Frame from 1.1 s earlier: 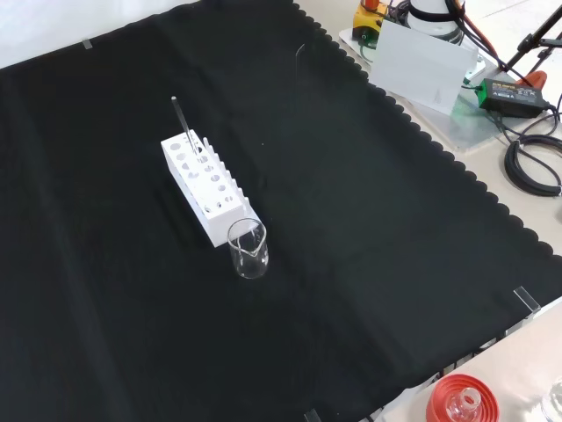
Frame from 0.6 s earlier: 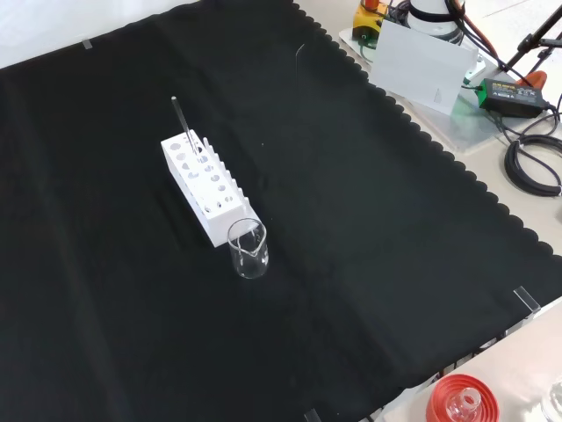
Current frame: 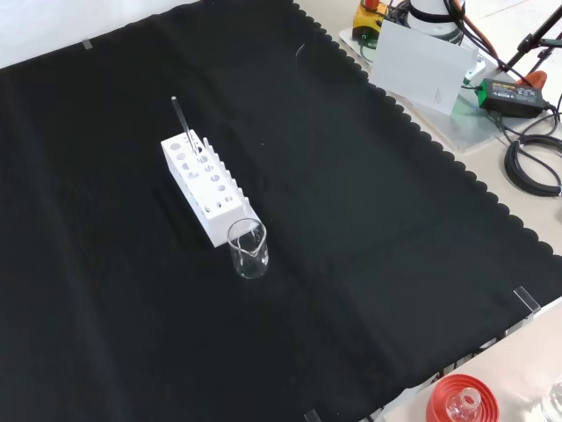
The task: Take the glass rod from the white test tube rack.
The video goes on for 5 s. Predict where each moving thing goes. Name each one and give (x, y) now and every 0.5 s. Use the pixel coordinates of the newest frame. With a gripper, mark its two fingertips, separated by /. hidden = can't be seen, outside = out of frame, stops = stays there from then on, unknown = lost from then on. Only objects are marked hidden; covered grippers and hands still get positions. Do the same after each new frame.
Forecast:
robot gripper: outside outside outside outside (188, 12)/(243, 10) (178, 29)/(232, 25) (165, 55)/(217, 47) (156, 75)/(206, 65) (151, 88)/(198, 77) (154, 98)/(199, 84) (160, 106)/(200, 92)

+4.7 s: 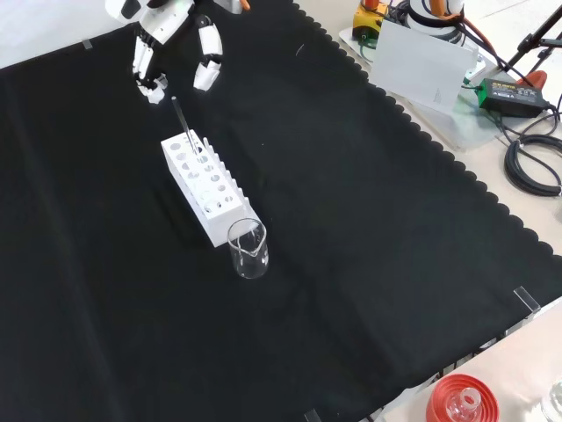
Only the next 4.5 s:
glass rod: (191, 142) (191, 142) (191, 142) (192, 142) (192, 142) (192, 142) (189, 132) (183, 113) (184, 98) (196, 91)
robot gripper: (156, 101)/(200, 87) (163, 109)/(201, 95) (169, 116)/(201, 104) (172, 121)/(194, 110) (174, 124)/(191, 114) (175, 117)/(188, 112) (171, 102)/(186, 100) (171, 77)/(186, 76) (176, 56)/(192, 57) (187, 46)/(203, 47)

